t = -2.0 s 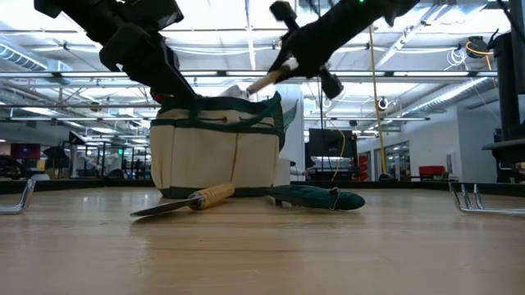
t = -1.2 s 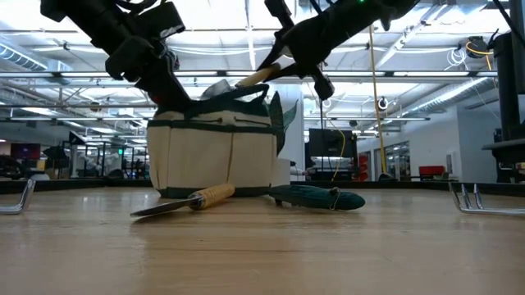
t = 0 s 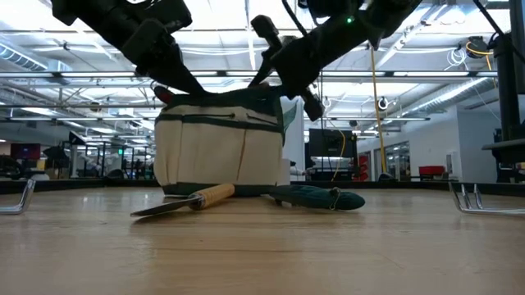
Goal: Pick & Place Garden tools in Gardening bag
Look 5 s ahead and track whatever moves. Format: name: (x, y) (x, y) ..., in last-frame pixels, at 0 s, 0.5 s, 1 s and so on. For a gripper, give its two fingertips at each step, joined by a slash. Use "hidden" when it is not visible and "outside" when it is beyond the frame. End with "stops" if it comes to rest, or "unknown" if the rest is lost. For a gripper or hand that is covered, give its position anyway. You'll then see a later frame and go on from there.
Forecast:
cream and green gardening bag: (219, 143) (213, 145) (217, 146) (217, 146) (217, 146) (217, 147) (217, 147) (217, 147) (217, 147) (210, 147) (190, 147)
robot's left gripper: (206, 93)/(206, 93) (206, 93)/(206, 93) (206, 93)/(206, 93) (206, 94)/(206, 93) (204, 85)/(204, 83) (186, 46)/(181, 36) (174, 62)/(166, 52) (173, 96)/(159, 92) (184, 115)/(162, 110) (221, 146)/(214, 138) (215, 146)/(223, 131)
robot's right gripper: (253, 99)/(248, 92) (251, 104)/(245, 95) (253, 107)/(244, 94) (258, 98)/(249, 82) (268, 89)/(261, 74) (282, 107)/(273, 94) (295, 117)/(284, 109) (303, 118)/(291, 112) (309, 114)/(297, 110) (314, 116)/(300, 111) (314, 116)/(301, 112)

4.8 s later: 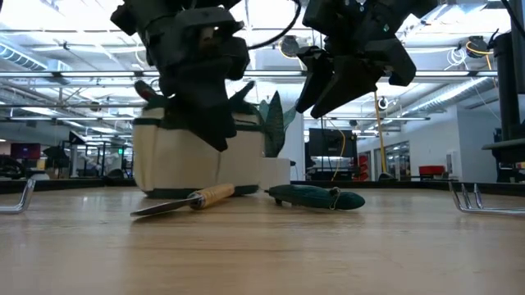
cream and green gardening bag: (199, 147) (176, 147) stops
narrow wooden-handled trowel: (190, 201) (190, 201) (190, 201) (190, 201) (190, 201) (189, 201) (185, 200) (180, 199) (182, 134) (186, 53) (184, 39)
robot's left gripper: (218, 151)/(225, 137) (217, 118)/(223, 101) (199, 102)/(209, 84) (196, 61)/(202, 51) (183, 145)/(202, 135) (200, 183)/(217, 178) (208, 191)/(224, 188) (212, 203)/(227, 200) (221, 195)/(227, 194) (234, 68)/(238, 59) (222, 10)/outside
robot's right gripper: (314, 116)/(301, 112) (314, 116)/(300, 111) (314, 117)/(300, 111) (313, 116)/(298, 109) (314, 117)/(299, 110) (315, 118)/(300, 111) (315, 118)/(300, 111) (316, 118)/(300, 111) (315, 118)/(300, 111) (316, 117)/(300, 111) (292, 99)/(278, 90)

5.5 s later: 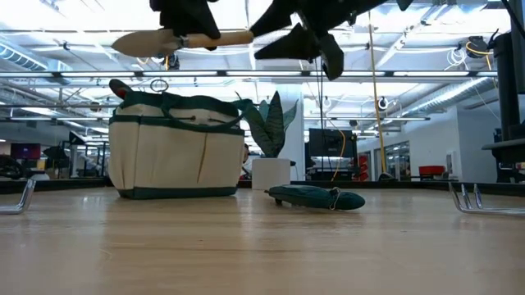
narrow wooden-handled trowel: (180, 42) (202, 35) (212, 33) (214, 40) (217, 43) (219, 42) (220, 46) (234, 85) (244, 100) stops
robot's left gripper: (215, 49)/(218, 41) (237, 43)/(238, 35) (242, 36)/(244, 27) (241, 45)/(243, 37) (244, 46)/(246, 38) (246, 45)/(248, 37) (246, 49)/(249, 42) (242, 54)/(244, 40) (192, 87)/(186, 83) (179, 88)/(170, 84) (189, 85)/(182, 81)
robot's right gripper: (255, 55)/(247, 38) (249, 44)/(242, 24) (248, 46)/(244, 36) (249, 50)/(244, 34) (251, 50)/(247, 38) (251, 51)/(248, 43) (254, 58)/(252, 53) (267, 83)/(264, 79) (270, 71)/(269, 70) (264, 56)/(264, 56) (276, 87)/(268, 79)

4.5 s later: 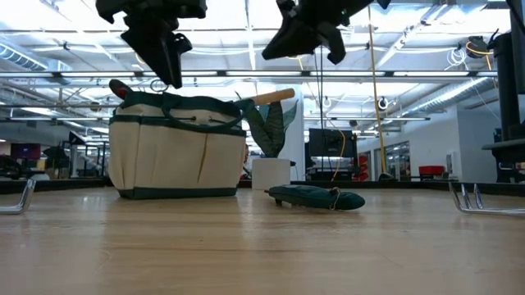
narrow wooden-handled trowel: (244, 103) (244, 103) (244, 103) (244, 103) (244, 102) (244, 100) (245, 96) (247, 64) (240, 45) (233, 67) (233, 80)
robot's left gripper: (179, 88)/(170, 84) (189, 85)/(182, 81) (189, 84)/(183, 80) (190, 84)/(184, 80) (196, 81)/(190, 76) (196, 81)/(190, 76) (193, 81)/(187, 74) (194, 78)/(188, 71) (189, 62)/(185, 59) (173, 40)/(170, 33) (161, 78)/(160, 74)
robot's right gripper: (264, 56)/(264, 56) (276, 87)/(268, 79) (277, 105)/(271, 88) (277, 106)/(272, 93) (276, 106)/(273, 99) (275, 105)/(273, 99) (278, 99)/(276, 94) (285, 72)/(284, 70) (273, 43)/(272, 43) (261, 67)/(260, 68) (274, 80)/(273, 81)

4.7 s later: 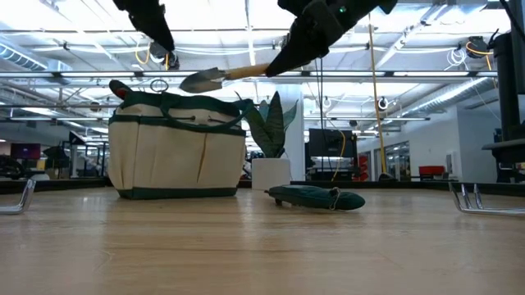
cream and green gardening bag: (177, 147) (177, 147) (177, 147) (178, 146) (179, 146) (180, 145) (177, 143) (177, 143) (177, 143) (178, 143) (187, 143)
narrow wooden-handled trowel: (230, 75) (235, 82) (241, 89) (244, 90) (242, 82) (241, 72) (240, 58) (230, 53) (216, 54) (211, 80) (216, 82)
robot's left gripper: (173, 51)/(171, 44) (161, 84)/(159, 80) (170, 90)/(168, 86) (194, 88)/(194, 87) (206, 113)/(204, 115) (200, 102)/(200, 102) (198, 93)/(195, 93) (195, 74)/(184, 77) (139, 30)/(132, 26) (111, 87)/(106, 86) (133, 123)/(129, 124)
robot's right gripper: (268, 74)/(268, 75) (274, 81)/(273, 82) (282, 90)/(281, 90) (281, 88)/(280, 88) (283, 88)/(281, 89) (285, 71)/(282, 75) (279, 55)/(277, 61) (270, 59)/(268, 64) (250, 49)/(248, 54) (254, 79)/(252, 84) (253, 76)/(252, 80)

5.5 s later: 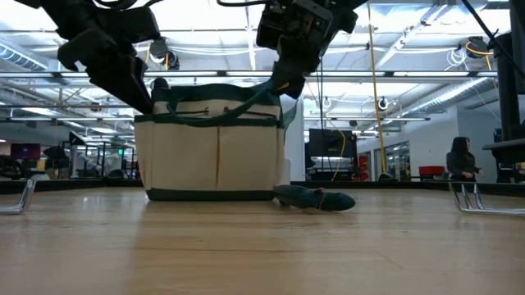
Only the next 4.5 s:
narrow wooden-handled trowel: (231, 96) (228, 93) (229, 98) (229, 101) (229, 101) (229, 101) (229, 101) (227, 104) (224, 109) (222, 109)
robot's left gripper: (155, 112)/(152, 113) (160, 109)/(157, 108) (164, 106)/(161, 105) (162, 102)/(160, 99) (182, 44)/(180, 35) (243, 63)/(242, 53) (257, 89)/(258, 83) (262, 101)/(262, 94) (247, 117)/(247, 110) (244, 120)/(244, 114)
robot's right gripper: (271, 92)/(270, 97) (265, 87)/(263, 92) (266, 98)/(264, 104) (264, 82)/(259, 93) (290, 68)/(280, 77) (300, 87)/(291, 93) stops

